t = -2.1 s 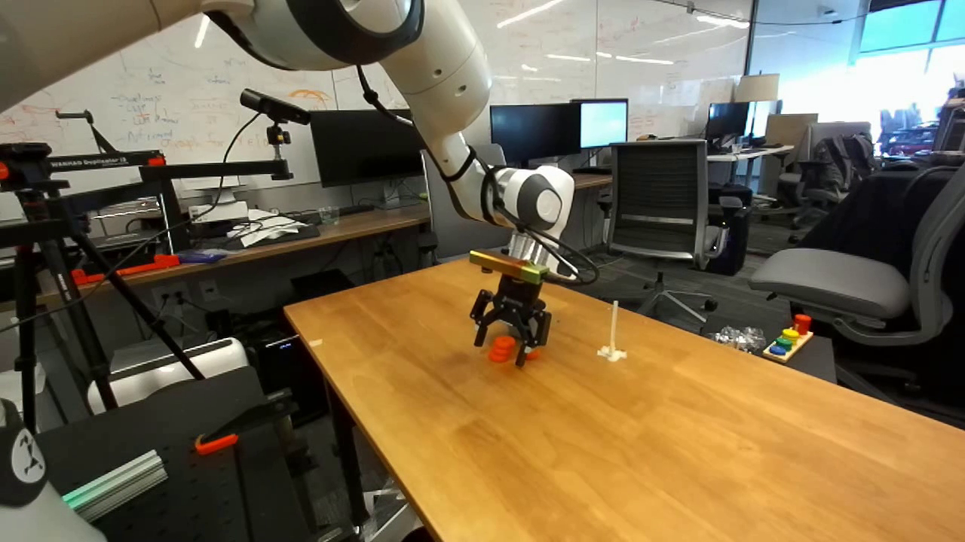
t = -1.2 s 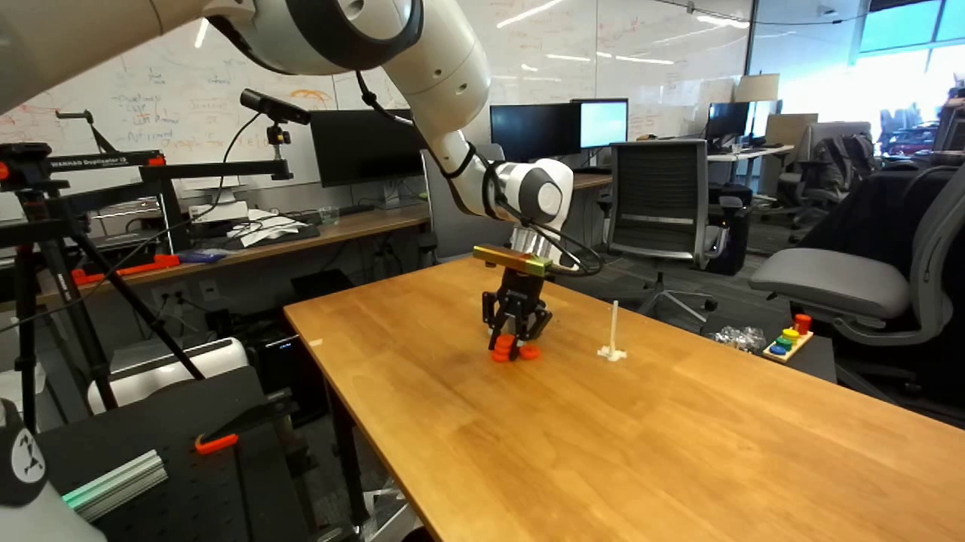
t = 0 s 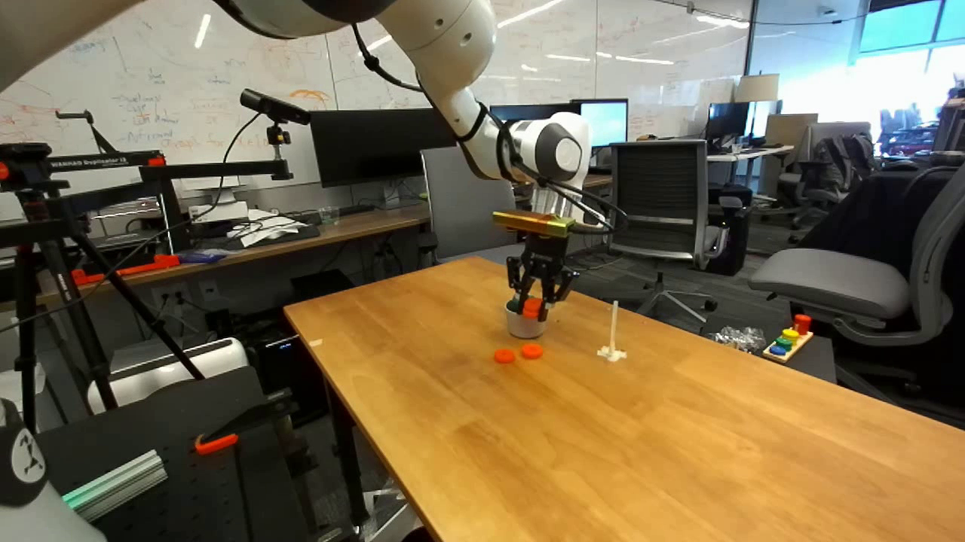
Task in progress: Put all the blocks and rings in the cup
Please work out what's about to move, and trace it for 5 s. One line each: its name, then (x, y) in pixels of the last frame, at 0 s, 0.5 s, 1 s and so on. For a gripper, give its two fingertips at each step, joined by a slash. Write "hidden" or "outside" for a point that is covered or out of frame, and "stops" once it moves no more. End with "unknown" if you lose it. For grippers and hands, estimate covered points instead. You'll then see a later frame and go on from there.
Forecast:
orange block: (531, 309) (534, 289) (529, 289) (527, 296) (524, 307) (523, 310) (523, 310) (525, 310) (526, 310) hidden hidden
gripper: (542, 322)/(523, 316) (547, 296)/(529, 291) (539, 302)/(522, 295) (534, 307)/(518, 301) (546, 309)/(511, 295) (558, 313)/(522, 298) (557, 331)/(521, 315) (547, 342)/(511, 324) (549, 347)/(512, 331) (549, 355)/(512, 339) (553, 358)/(516, 343)

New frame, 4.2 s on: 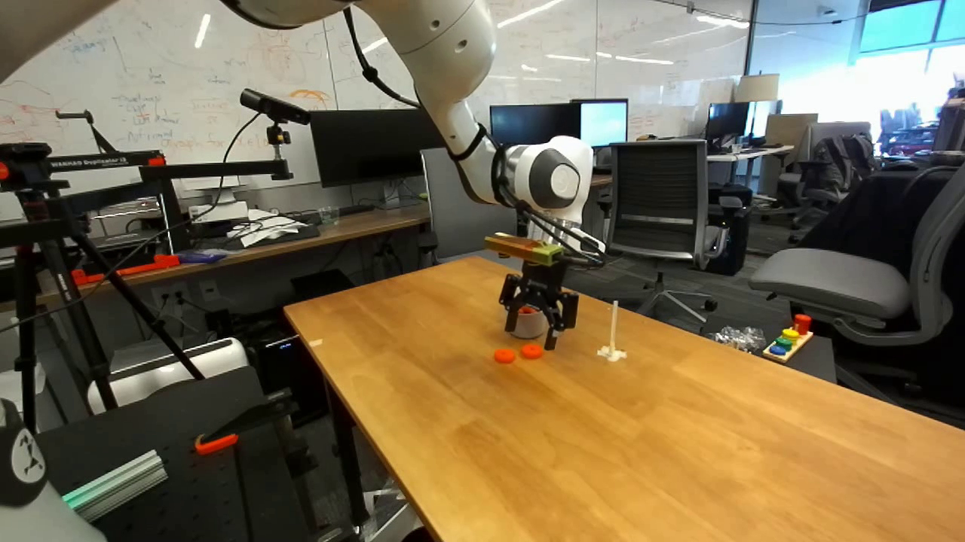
gripper: (549, 350)/(511, 333) (551, 357)/(514, 342) (553, 358)/(518, 345) (545, 352)/(531, 347) (556, 356)/(526, 344) (556, 361)/(520, 345) stops

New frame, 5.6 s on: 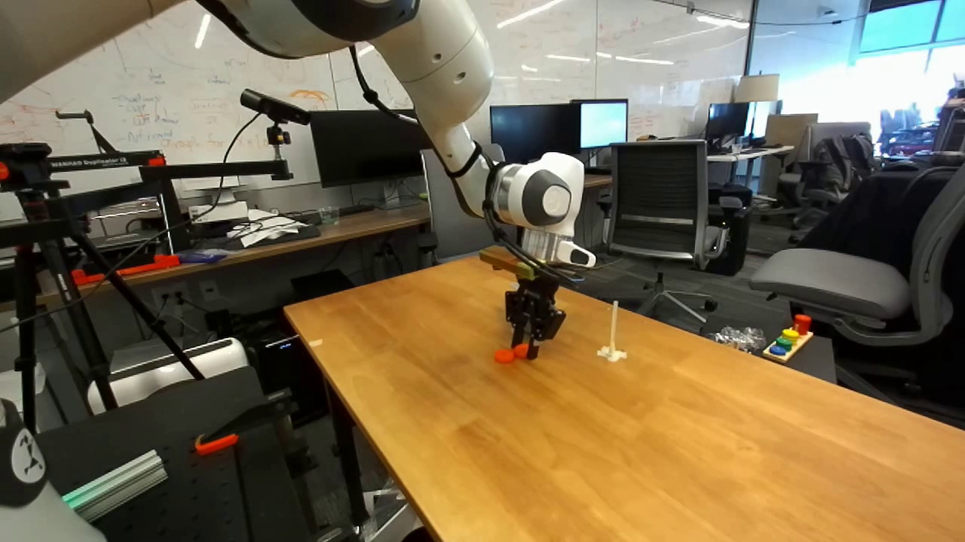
orange ring: (523, 349) (533, 318) (535, 301) (537, 284) (533, 288) (535, 294) (533, 295) (526, 297) (491, 322) (488, 328) (487, 329)
gray measuring cup: (535, 316) (535, 315) (535, 315) (535, 315) (535, 315) (535, 315) (534, 315) (526, 315) (516, 309) stops
gripper: (532, 358)/(518, 349) (542, 328)/(528, 320) (548, 289)/(533, 282) (548, 287)/(534, 281) (542, 294)/(528, 287) (545, 296)/(528, 288) (552, 299)/(523, 285) (540, 330)/(511, 313) (522, 338)/(493, 321) (514, 332)/(485, 315) (517, 345)/(486, 327)

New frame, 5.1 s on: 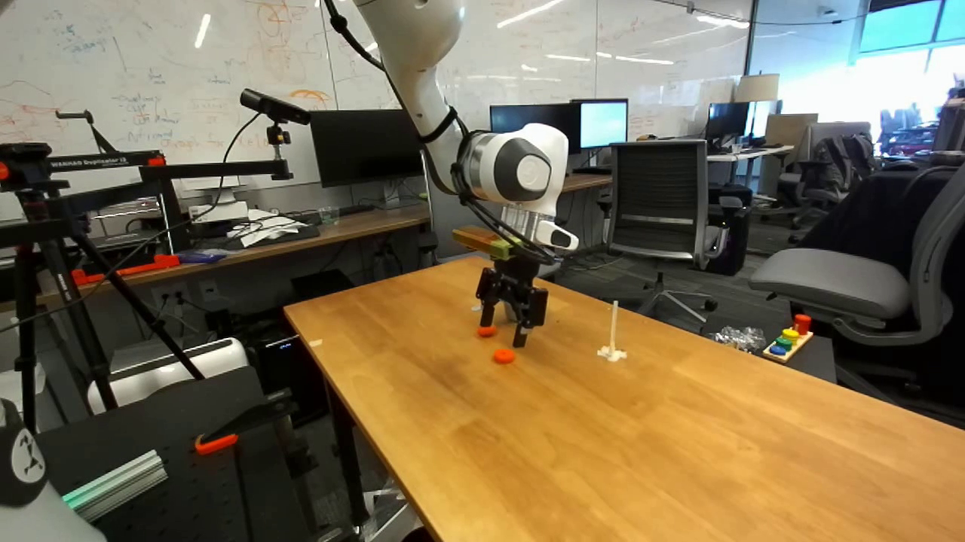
orange ring: (504, 355) (504, 355) (504, 355) (503, 357) (502, 359) (502, 360) (502, 360) (501, 359) (504, 349) (521, 307) (528, 285)
gripper: (518, 347)/(487, 328) (523, 357)/(491, 338) (526, 365)/(494, 347) (523, 361)/(506, 352) (524, 361)/(509, 353) (529, 364)/(498, 346) (519, 369)/(489, 350) (513, 366)/(495, 355) (510, 364)/(497, 355) (534, 316)/(520, 308) (547, 276)/(533, 270)

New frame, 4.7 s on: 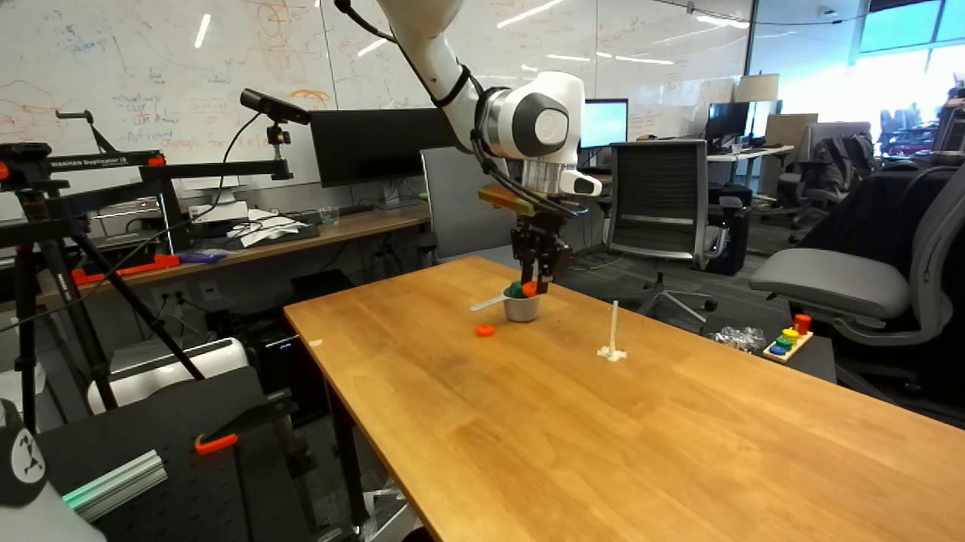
orange ring: (529, 288) (526, 282) (523, 277) (519, 283) (515, 289) (513, 296) (515, 303) (513, 305) (519, 297) stops
gripper: (542, 293)/(528, 286) (545, 269)/(532, 262) (534, 282)/(522, 274) (529, 289)/(517, 281) (530, 294)/(513, 282) (539, 307)/(512, 288) (536, 333)/(508, 314) (531, 330)/(501, 314) (537, 307)/(506, 294) (546, 268)/(514, 257) (531, 255)/(501, 243)

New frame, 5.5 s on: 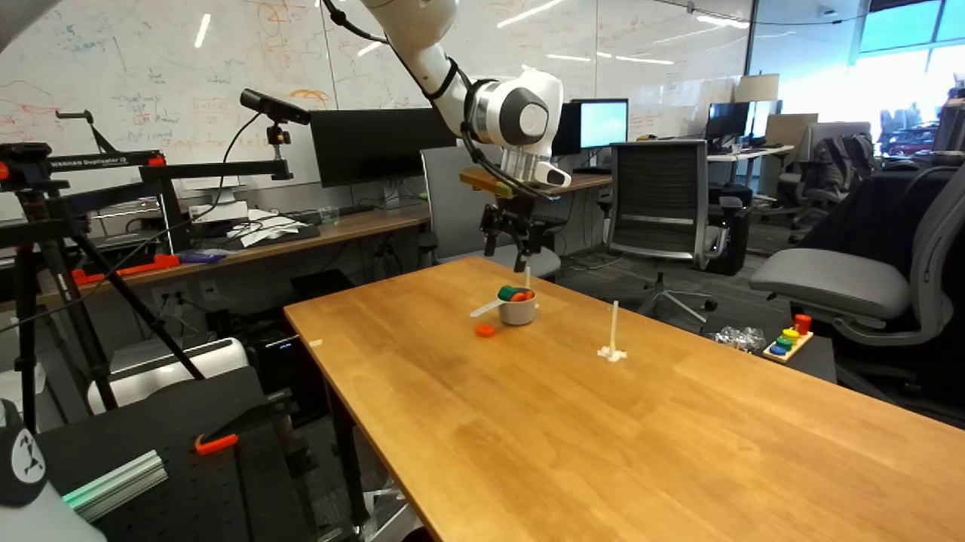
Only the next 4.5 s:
green block: (508, 294) (508, 294) (508, 294) (508, 294) (508, 294) (508, 294) hidden hidden hidden (528, 288)
gripper: (519, 271)/(491, 257) (515, 291)/(487, 275) (512, 296)/(485, 280) (500, 295)/(472, 281) (500, 305)/(472, 290) (496, 318)/(469, 303) (489, 317)/(476, 310) (492, 315)/(485, 311) (500, 311)/(493, 308) (510, 312)/(503, 309)

